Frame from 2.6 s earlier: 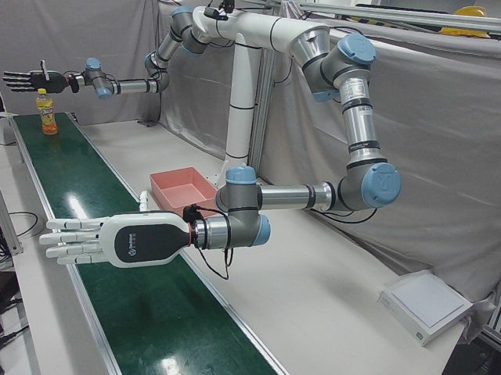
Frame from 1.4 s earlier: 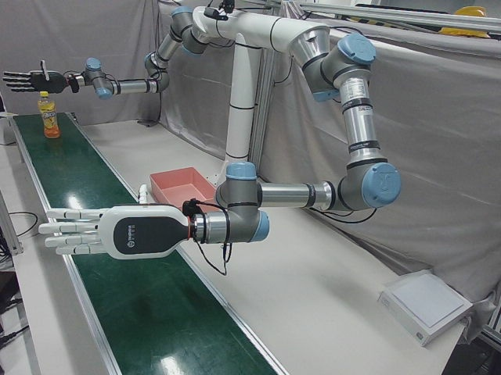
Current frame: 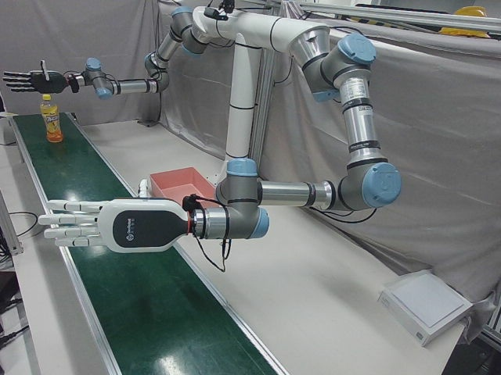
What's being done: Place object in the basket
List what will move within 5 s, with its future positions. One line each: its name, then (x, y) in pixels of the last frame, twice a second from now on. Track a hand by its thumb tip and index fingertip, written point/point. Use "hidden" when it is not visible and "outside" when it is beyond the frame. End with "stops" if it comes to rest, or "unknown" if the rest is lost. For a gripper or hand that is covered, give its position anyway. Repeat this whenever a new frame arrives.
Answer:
orange drink bottle with yellow cap: (51, 120) (52, 121) (53, 123) (54, 124) (55, 125) (56, 127) (57, 128) (58, 130) (59, 131) (60, 133) (62, 135)
right robot hand: (145, 180)/(48, 204) (145, 180)/(48, 204) (145, 180)/(48, 204) (145, 180)/(48, 204) (145, 180)/(48, 204) (145, 181)/(48, 205) (145, 182)/(49, 206) (145, 183)/(49, 208) (145, 184)/(49, 210) (144, 188)/(48, 217) (144, 191)/(48, 224)

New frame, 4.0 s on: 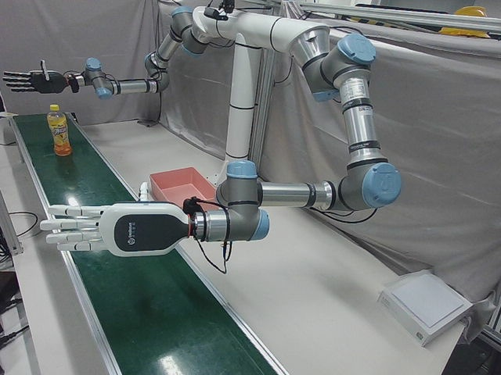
orange drink bottle with yellow cap: (59, 131) (60, 133) (61, 135) (62, 136) (63, 138) (65, 140) (66, 141) (67, 143) (68, 145) (70, 147) (71, 150)
right robot hand: (145, 184)/(49, 209) (144, 187)/(48, 217) (144, 191)/(48, 224) (144, 192)/(48, 226) (144, 192)/(47, 225) (144, 191)/(47, 224) (144, 191)/(47, 223) stops

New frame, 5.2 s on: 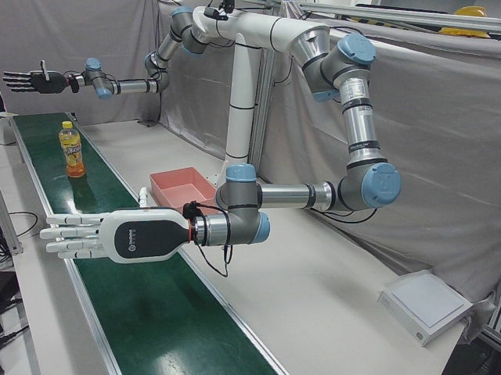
orange drink bottle with yellow cap: (72, 151) (73, 153) (74, 155) (76, 157) (77, 159) (79, 161) (81, 164) (83, 167) (84, 170) (86, 173) (88, 175)
right robot hand: (144, 188)/(47, 220) (144, 188)/(47, 220) (144, 188)/(47, 220) (143, 185)/(47, 215) (141, 181)/(46, 208) (131, 171)/(38, 197) (127, 168)/(38, 192) (126, 166)/(40, 188) (125, 165)/(42, 184) stops

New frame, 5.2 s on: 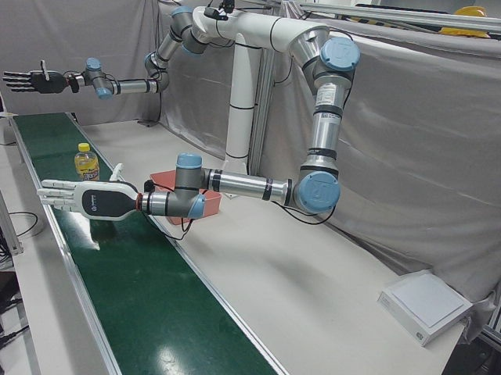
orange drink bottle with yellow cap: (88, 177) (90, 179) (92, 182) (94, 185) (93, 186) (100, 186) (110, 175) (120, 164) (139, 164) (156, 163) (166, 164)
right robot hand: (121, 164)/(42, 183) (119, 163)/(40, 180) (117, 162)/(37, 178) (115, 161)/(35, 176) (116, 157)/(45, 167) (121, 154)/(63, 169) (129, 144)/(74, 157) (138, 135)/(85, 145) (156, 138)/(108, 147) (173, 140)/(130, 149) (182, 141)/(140, 150)

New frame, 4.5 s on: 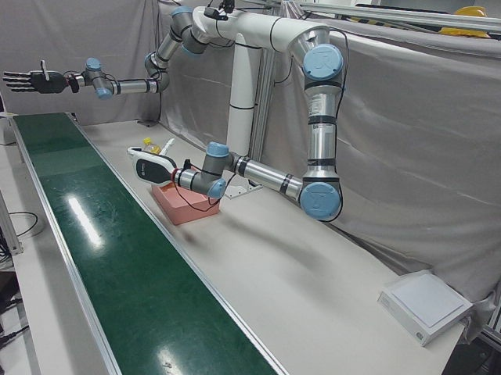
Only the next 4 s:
orange drink bottle with yellow cap: (156, 163) (166, 164) (176, 165) (187, 175) (196, 189) (199, 189) stops
right robot hand: (173, 140)/(129, 149) (182, 140)/(140, 150) (191, 141)/(151, 150) (197, 142)/(156, 151) (199, 142)/(156, 148) (197, 136)/(150, 140) (191, 134)/(140, 135) (175, 136)/(116, 138) (159, 139)/(93, 141)

